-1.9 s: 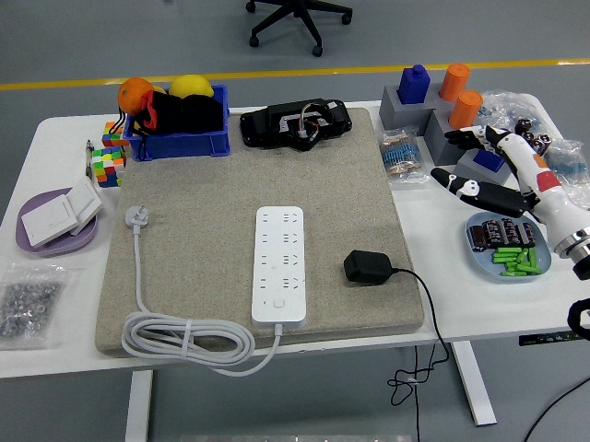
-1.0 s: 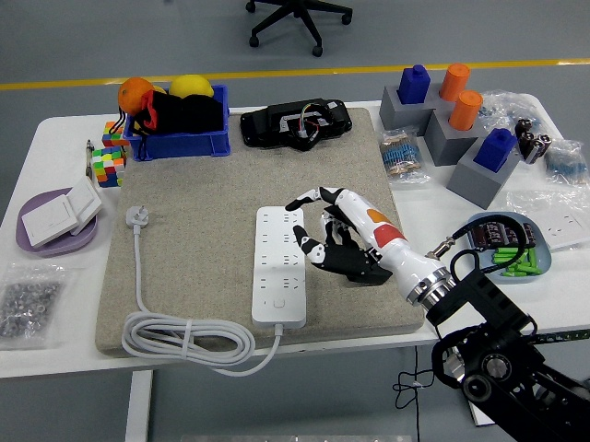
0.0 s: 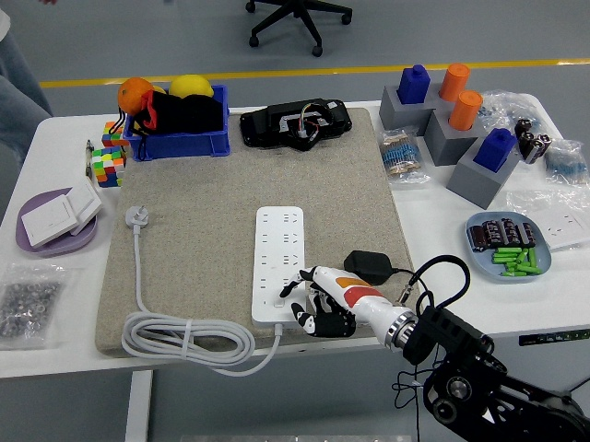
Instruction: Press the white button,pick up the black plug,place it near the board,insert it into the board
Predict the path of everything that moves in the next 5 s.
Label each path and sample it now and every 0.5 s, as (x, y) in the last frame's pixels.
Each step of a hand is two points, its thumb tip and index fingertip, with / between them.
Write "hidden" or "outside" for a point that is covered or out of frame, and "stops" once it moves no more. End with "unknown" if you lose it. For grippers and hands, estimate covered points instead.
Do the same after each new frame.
white and black robot hand: (294, 306)/(281, 296) (287, 311)/(274, 301) (281, 315)/(268, 305) (281, 313)/(268, 303) (286, 312)/(274, 304) (292, 309)/(278, 302) (294, 309)/(280, 301) (294, 299)/(282, 290) (295, 264)/(283, 250) (310, 242)/(299, 223) (327, 251)/(325, 223)
human hand on the left: outside outside (57, 132)/(32, 141) (93, 93)/(67, 102) (112, 87)/(91, 96) (117, 86)/(99, 96) stops
human hand on the right: outside outside (222, 91)/(255, 101) (249, 218)/(313, 220) (251, 224)/(309, 225) stops

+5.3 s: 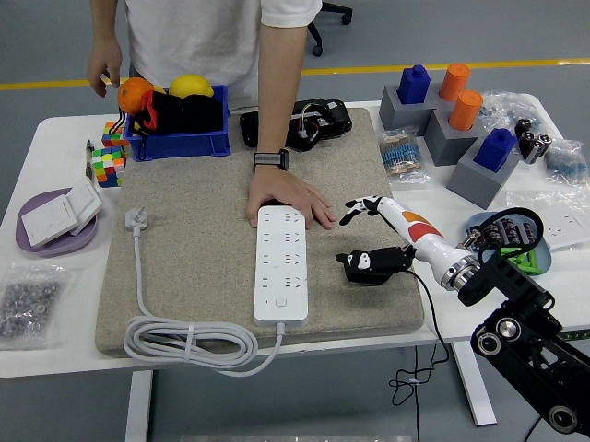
black plug adapter: (369, 267) (369, 267) (368, 268) (367, 269) (367, 269) (368, 270) (368, 270) (368, 269) (367, 263) (360, 249) (326, 261)
white and black robot hand: (337, 257)/(341, 223) (357, 263)/(362, 240) (363, 272)/(371, 250) (362, 277)/(373, 256) (362, 278)/(372, 256) (364, 280)/(371, 257) (364, 282)/(371, 258) (366, 281)/(370, 256) (366, 277)/(368, 250) (359, 264)/(363, 235) (326, 278)/(328, 247)
human hand on the left: (117, 87)/(103, 96) (117, 87)/(105, 96) (117, 86)/(105, 94) (114, 85)/(104, 94) (120, 86)/(112, 97) (123, 83)/(117, 94) (120, 77)/(114, 85) (121, 73)/(113, 79) (122, 75)/(115, 81) stops

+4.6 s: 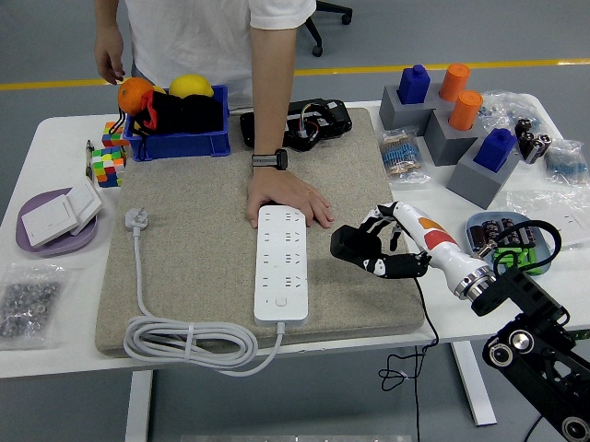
black plug adapter: (356, 245) (318, 265) (310, 268) (305, 273) (303, 272) (302, 273) (301, 274) (300, 275) stops
white and black robot hand: (355, 261)/(360, 231) (319, 282)/(320, 250) (309, 283)/(307, 252) (305, 288)/(301, 258) (302, 286)/(299, 256) (301, 286)/(298, 257) (300, 287)/(295, 258) (299, 289)/(294, 259) (296, 291)/(290, 261) stops
human hand on the left: (121, 78)/(115, 84) (121, 78)/(115, 84) (121, 78)/(115, 84) (123, 78)/(116, 84) (120, 80)/(114, 86) (121, 82)/(115, 87) (119, 87)/(113, 93) stops

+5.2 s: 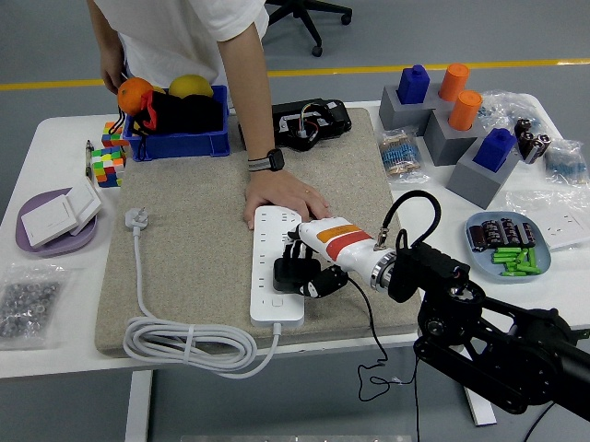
white and black robot hand: (296, 289)/(287, 259) (293, 290)/(285, 259) (294, 289)/(283, 257) (296, 287)/(282, 255) (294, 296)/(272, 235) (289, 285)/(272, 217) (277, 243)/(279, 177) (302, 169)/(314, 118) (417, 108)/(442, 68) (525, 87)/(560, 36) (559, 99)/(588, 67)
human hand on the left: (122, 87)/(117, 94) (106, 69)/(102, 73) (80, 44)/(76, 48) outside outside outside outside outside outside outside outside
human hand on the right: (251, 228)/(305, 225) (246, 223)/(306, 220) (189, 164)/(243, 161) (66, 36)/(81, 33) outside outside outside outside outside outside outside

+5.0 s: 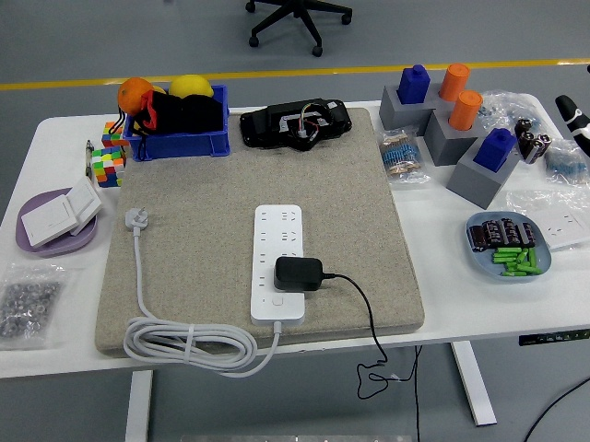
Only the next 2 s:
white and black robot hand: (559, 99)/(588, 67) (571, 108)/(588, 74) outside outside outside

